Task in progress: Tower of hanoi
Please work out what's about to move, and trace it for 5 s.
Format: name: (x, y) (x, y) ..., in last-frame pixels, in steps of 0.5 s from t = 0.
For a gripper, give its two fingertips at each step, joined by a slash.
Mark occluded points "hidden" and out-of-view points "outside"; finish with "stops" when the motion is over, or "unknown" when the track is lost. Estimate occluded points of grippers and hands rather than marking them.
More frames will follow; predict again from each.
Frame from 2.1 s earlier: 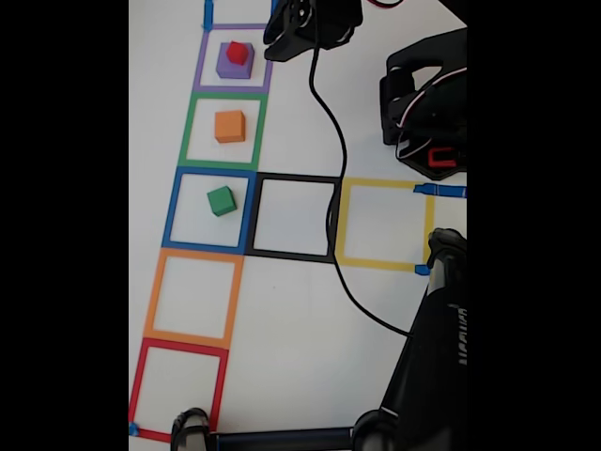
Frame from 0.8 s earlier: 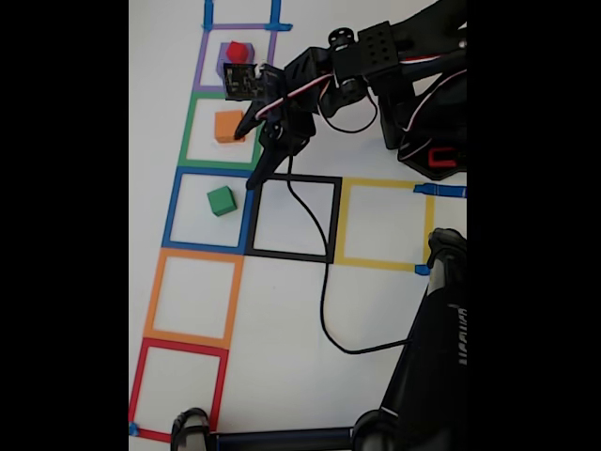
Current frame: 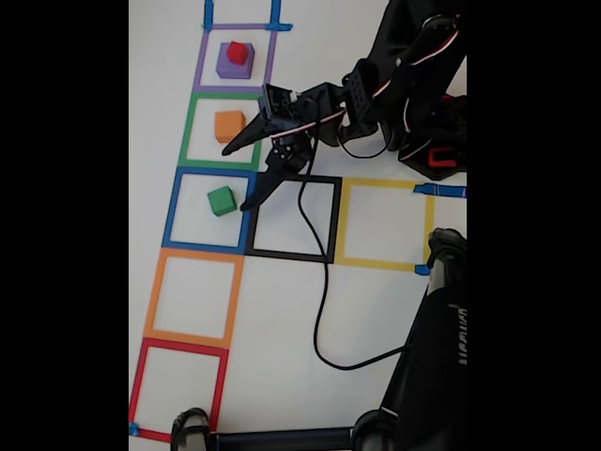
green cube: (222, 201) (222, 201) (222, 201) (222, 201) (222, 201) (222, 201) (221, 200) (207, 188) (217, 138) (232, 58) (244, 77)
black robot gripper: (224, 154)/(241, 210) (212, 170)/(231, 224) (208, 180)/(226, 231) (214, 183)/(231, 232) (220, 185)/(236, 232) (221, 185)/(231, 224) (221, 186)/(226, 212) (208, 173)/(213, 201) (219, 122)/(222, 153) (236, 39)/(235, 76) (247, 64)/(244, 93)

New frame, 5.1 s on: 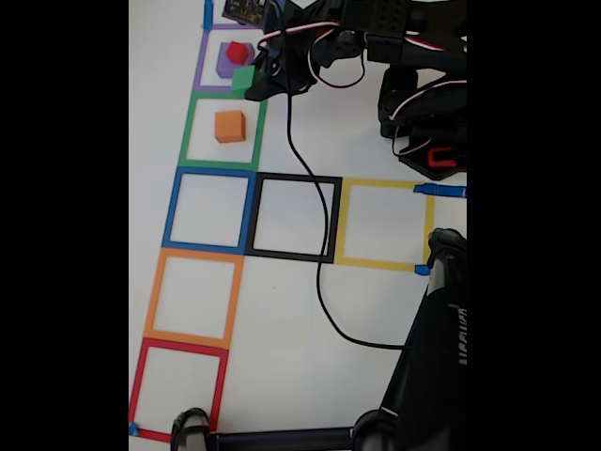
green cube: (246, 81) (231, 103) (226, 114) (227, 118) stops
black robot gripper: (249, 69)/(246, 97) (237, 89)/(232, 117) (232, 99)/(226, 128) (232, 102)/(227, 133) (232, 104)/(227, 138) (232, 90)/(229, 121) (234, 54)/(232, 71) outside outside (250, 4)/(232, 35) (246, 14)/(223, 50)

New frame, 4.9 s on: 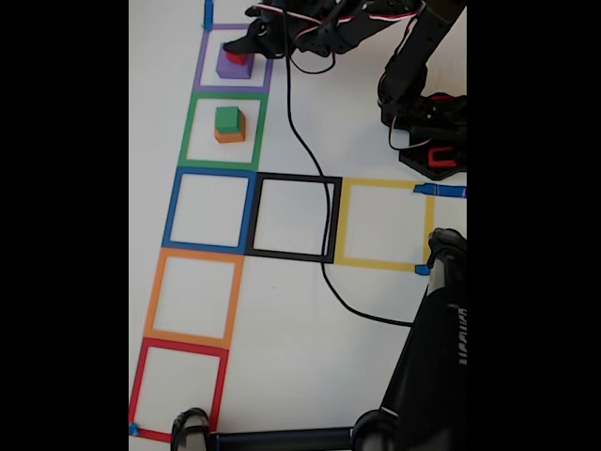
small red cube: (237, 53) (237, 53) (237, 53) (237, 53) (236, 52) (236, 52) (230, 41) (214, 15) (217, 11) (215, 56) (213, 102)
black robot gripper: (246, 12)/(224, 48) (243, 21)/(223, 56) (241, 30)/(222, 64) (239, 38)/(222, 70) (239, 39)/(225, 67) (239, 41)/(228, 64) (234, 31)/(224, 52) (219, 5)/(212, 27) (220, 0)/(214, 24) (217, 43)/(212, 68) (215, 88)/(209, 113)

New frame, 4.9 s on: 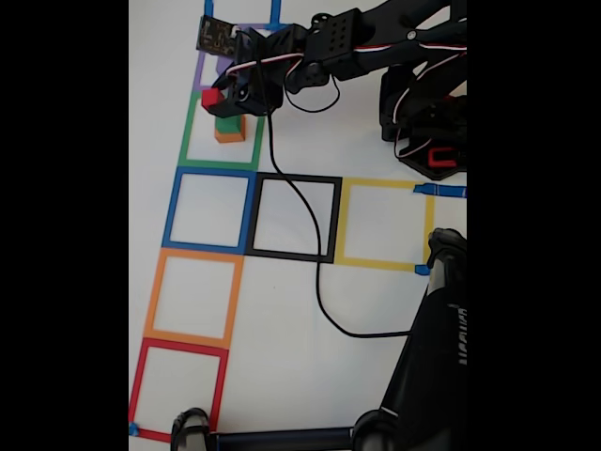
small red cube: (212, 101) (215, 109) (220, 109) (222, 109) (224, 108) stops
black robot gripper: (214, 86)/(209, 111) (216, 96)/(209, 119) (220, 96)/(215, 119) (222, 96)/(217, 119) (224, 96)/(219, 119) (227, 97)/(222, 120) (224, 95)/(219, 125) (221, 82)/(216, 115) (232, 46)/(229, 62) outside (266, 0)/(248, 23)

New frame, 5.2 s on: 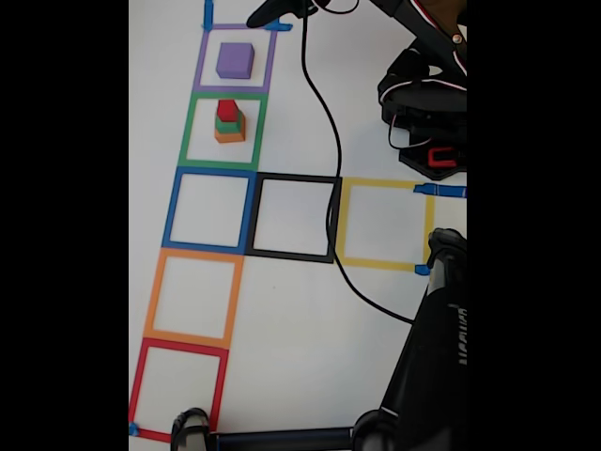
large purple cube: (235, 60) (235, 60) (235, 60) (235, 60) (235, 60) (235, 60) (235, 60) (233, 58) (227, 50) (208, 22) (211, 11)
black robot gripper: (266, 0)/(248, 23) (261, 0)/(236, 46) (255, 15)/(228, 62) (248, 27)/(223, 74) (246, 34)/(222, 80) (244, 40)/(222, 86) (244, 40)/(224, 81) (243, 39)/(223, 76) (238, 32)/(219, 66) (220, 6)/(200, 38) (219, 0)/(205, 30)

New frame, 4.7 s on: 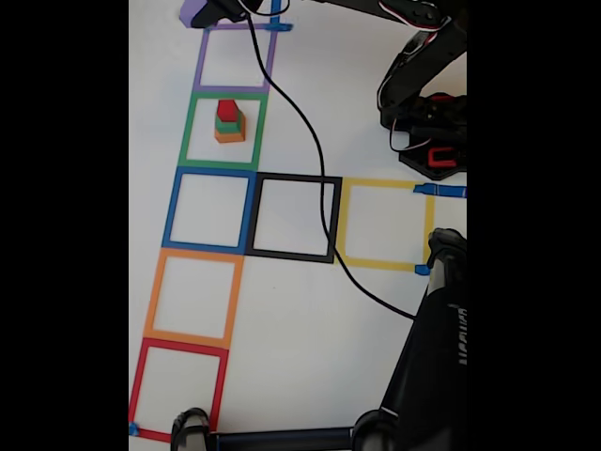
large purple cube: (202, 7) (217, 14) (224, 51) (214, 114) (204, 166) (214, 186) (218, 197) (217, 200) stops
black robot gripper: (212, 0)/(193, 23) (223, 0)/(213, 35) (225, 27)/(227, 76) (212, 85)/(222, 139) (200, 142)/(211, 188) (212, 163)/(221, 206) (216, 174)/(225, 216) (213, 178)/(223, 220) (207, 179)/(217, 219) (183, 168)/(190, 197) (225, 92)/(228, 113)

